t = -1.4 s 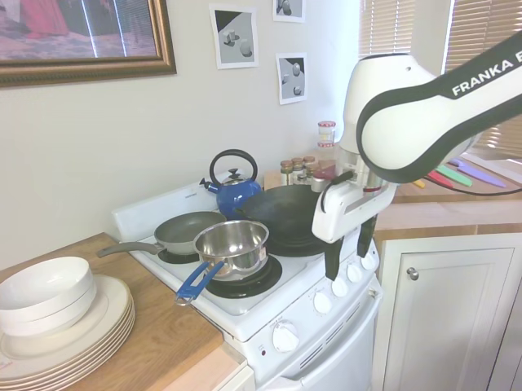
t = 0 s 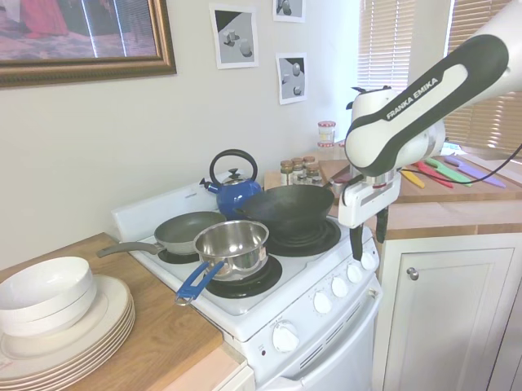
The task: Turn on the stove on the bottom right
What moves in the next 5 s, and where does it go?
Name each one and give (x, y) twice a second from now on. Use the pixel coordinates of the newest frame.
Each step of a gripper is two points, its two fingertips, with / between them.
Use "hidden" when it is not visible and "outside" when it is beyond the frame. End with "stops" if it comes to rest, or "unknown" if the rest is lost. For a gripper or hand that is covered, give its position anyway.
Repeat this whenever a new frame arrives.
gripper: (377, 241)/(359, 256) (382, 242)/(365, 256) (378, 249)/(365, 261) (375, 251)/(369, 257) (375, 250)/(369, 255) (372, 249)/(372, 249) (371, 251)/(371, 251) (370, 252)/(370, 252) (369, 253)/(369, 253) (367, 255)/(367, 255) (366, 257)/(366, 257)

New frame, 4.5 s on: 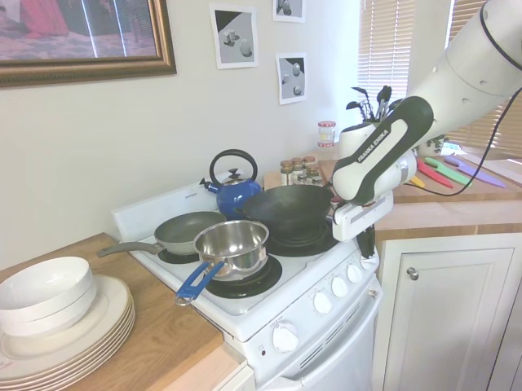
gripper: (367, 255)/(367, 255) (366, 257)/(366, 257) (366, 258)/(366, 258) (364, 259)/(364, 259) (366, 263)/(366, 263) (368, 270)/(368, 270) (370, 270)/(370, 270) (370, 272)/(370, 272) (370, 274)/(370, 274) (367, 274)/(367, 274) (363, 264)/(363, 264)

